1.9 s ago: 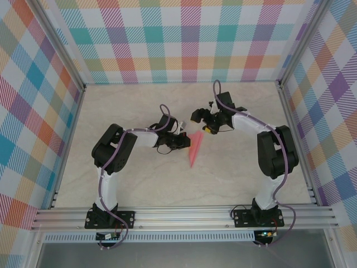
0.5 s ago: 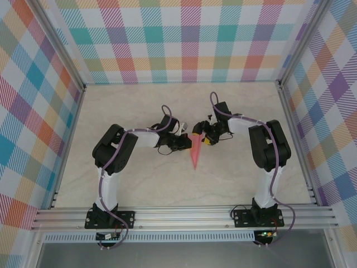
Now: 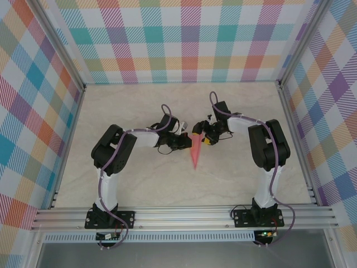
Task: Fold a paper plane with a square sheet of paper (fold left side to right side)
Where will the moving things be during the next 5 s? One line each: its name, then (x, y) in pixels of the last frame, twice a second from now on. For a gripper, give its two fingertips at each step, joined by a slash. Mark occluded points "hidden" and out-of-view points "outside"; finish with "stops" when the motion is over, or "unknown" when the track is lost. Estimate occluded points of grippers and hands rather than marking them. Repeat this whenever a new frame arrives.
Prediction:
robot's left gripper: (193, 146)/(193, 146) (193, 145)/(193, 145) (193, 147)/(193, 147) (193, 147)/(193, 147) (193, 147)/(193, 147) (193, 147)/(194, 147) (192, 147)/(195, 146) (191, 148)/(194, 147) (201, 157)/(203, 157) (200, 157)/(202, 156) (198, 159)/(200, 158)
robot's right gripper: (193, 134)/(202, 141) (193, 134)/(202, 141) (194, 133)/(202, 139) (193, 138)/(195, 139) (195, 141)/(196, 142) (197, 143)/(199, 143) stops

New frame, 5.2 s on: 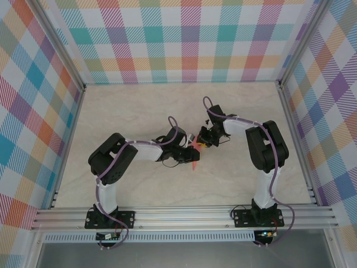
robot's right gripper: (198, 144)/(200, 145) (198, 143)/(199, 144) (198, 140)/(199, 141) (194, 149)/(194, 149) (194, 149)/(195, 150) (196, 147)/(197, 147) (199, 141)/(200, 141) (203, 134)/(204, 134) (209, 125)/(210, 125) (195, 141)/(196, 142) (195, 141)/(197, 142)

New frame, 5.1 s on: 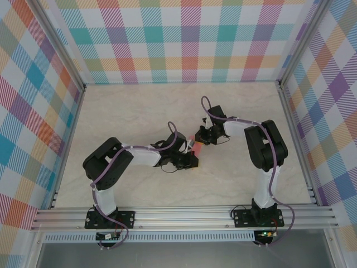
robot's left gripper: (199, 166)/(199, 166) (198, 166)/(198, 166) (198, 167)/(198, 167) (198, 167)/(198, 167) (194, 170)/(194, 170) (197, 163)/(197, 163) (195, 164)/(195, 164) (188, 174)/(188, 174) (172, 150)/(178, 149) (157, 148)/(167, 146) (150, 144)/(161, 142)
robot's right gripper: (196, 141)/(197, 142) (196, 141)/(197, 142) (196, 141)/(197, 142) (196, 141)/(197, 142) (196, 142)/(198, 143) (196, 143)/(198, 143) (196, 143)/(198, 143) (196, 142)/(198, 143) (200, 128)/(212, 131) (196, 153)/(199, 153) (192, 150)/(193, 150)

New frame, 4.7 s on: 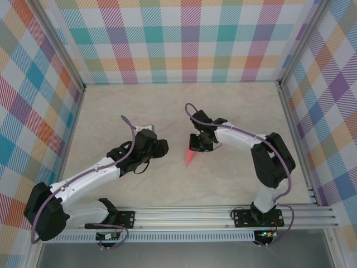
pink paper plane: (193, 147) (195, 154) (195, 154) (195, 154) (196, 154) (199, 153) (201, 151) (202, 149) (202, 138) (201, 125) (201, 126)
robot's left gripper: (154, 146)/(165, 144) (148, 145)/(159, 143) (143, 144)/(157, 142) (140, 146)/(154, 143) (140, 146)/(154, 143) (139, 147)/(154, 144) (139, 147)/(154, 144) (139, 147)/(154, 144) (139, 148)/(155, 145) (140, 148)/(156, 146) (142, 147)/(159, 145)
robot's right gripper: (194, 150)/(194, 150) (199, 158)/(202, 159) (195, 159)/(205, 157) (188, 163)/(198, 158) (193, 162)/(201, 158) (200, 159)/(200, 159) (206, 152)/(207, 151) (203, 155)/(206, 155) (203, 140)/(204, 140) (200, 132)/(201, 132) (199, 133)/(203, 133)

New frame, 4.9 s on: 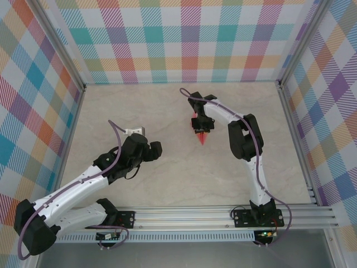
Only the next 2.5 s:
robot's left gripper: (141, 148)/(157, 145) (143, 144)/(160, 142) (106, 133)/(123, 125) (107, 142)/(125, 138) (112, 135)/(131, 133) (113, 134)/(132, 133)
robot's right gripper: (199, 133)/(203, 133) (199, 128)/(207, 127) (225, 120)/(246, 122) (235, 133)/(254, 134) (235, 130)/(253, 130) (234, 129)/(252, 129)

